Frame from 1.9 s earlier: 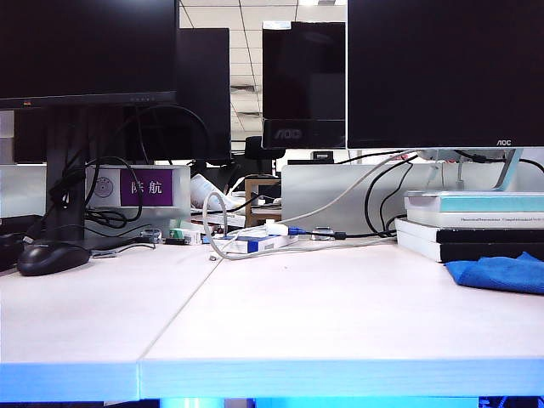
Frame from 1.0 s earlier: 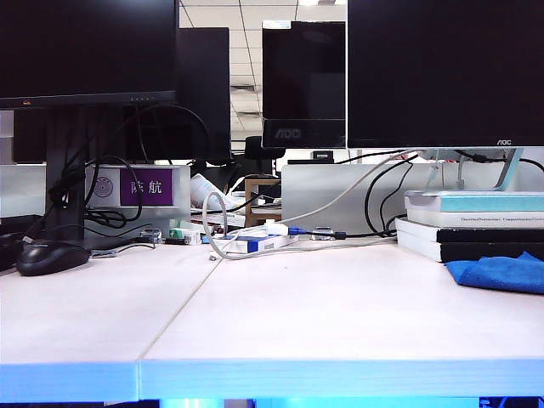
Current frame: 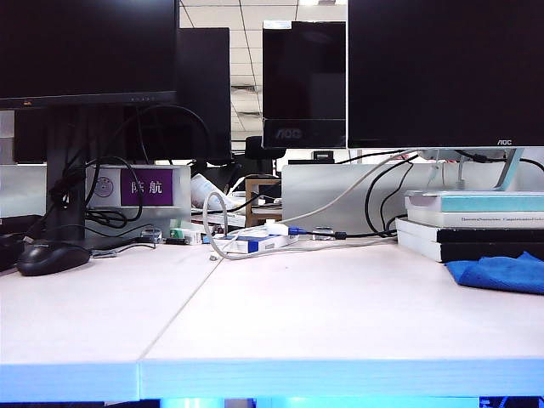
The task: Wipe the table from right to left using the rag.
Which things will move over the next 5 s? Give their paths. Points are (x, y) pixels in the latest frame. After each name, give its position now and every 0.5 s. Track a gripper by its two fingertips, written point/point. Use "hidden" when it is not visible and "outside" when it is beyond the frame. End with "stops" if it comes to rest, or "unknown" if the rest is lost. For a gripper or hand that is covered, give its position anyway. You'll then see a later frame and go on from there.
blue rag: (508, 274) (508, 274) (508, 274) (508, 274) (508, 274) (511, 269) (521, 269) (521, 271) (495, 276) (465, 280) (427, 282)
robot's right gripper: outside outside outside outside outside outside outside outside outside (459, 297)/(465, 297) (408, 301)/(414, 301)

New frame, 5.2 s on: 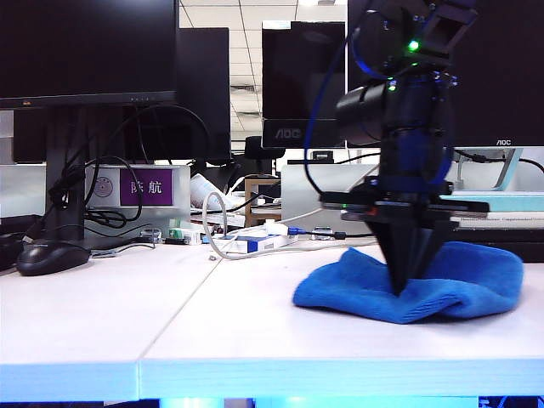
blue rag: (413, 283) (379, 284) (325, 285) (248, 286) (181, 288) (134, 291) (105, 294) (89, 295) (85, 296) stops
robot's left gripper: outside outside outside outside outside outside outside outside outside outside (12, 103)/(12, 103)
robot's right gripper: (394, 301)/(400, 302) (362, 301)/(368, 302) (310, 308)/(316, 309) (234, 301)/(240, 302) (172, 302)/(178, 303) (127, 307)/(134, 308) (79, 308)/(86, 310) (48, 311)/(56, 313) (39, 313)/(47, 314) stops

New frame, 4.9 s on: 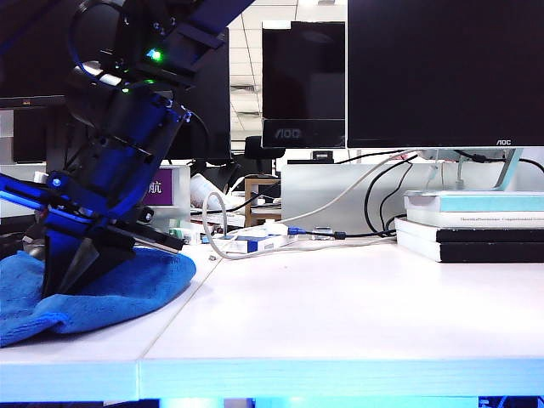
blue rag: (84, 296) (81, 296) (79, 296) (80, 296) (83, 298) (90, 299) (93, 300) stops
robot's left gripper: (15, 79)/(15, 79) (8, 177)/(8, 177) (13, 212)/(13, 212) (10, 266)/(10, 266) (20, 270)/(20, 270) (38, 274)/(38, 274) (21, 266)/(21, 266) (17, 268)/(17, 268) (16, 303)/(16, 303) (9, 307)/(9, 307) (9, 307)/(9, 307)
robot's right gripper: (39, 314)/(47, 315) (27, 313)/(35, 315) (22, 313)/(30, 315) (25, 313)/(33, 315) (8, 305)/(44, 317) (24, 301)/(62, 315) (35, 297)/(72, 312) (37, 297)/(74, 312) (36, 297)/(73, 312) (20, 271)/(77, 300) (44, 198)/(97, 232)

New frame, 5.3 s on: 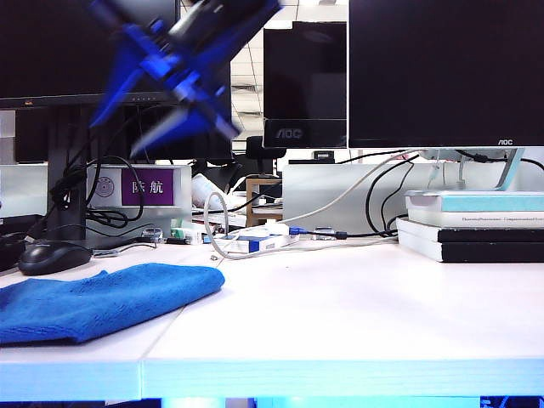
robot's left gripper: (10, 306)/(10, 306) (22, 255)/(22, 255) (22, 145)/(22, 145) outside outside outside outside outside outside stops
robot's right gripper: (92, 122)/(131, 155) (161, 74)/(165, 77) (184, 13)/(188, 16) outside outside outside (535, 74)/(540, 73) (534, 77)/(539, 77) (534, 77)/(538, 76) outside outside

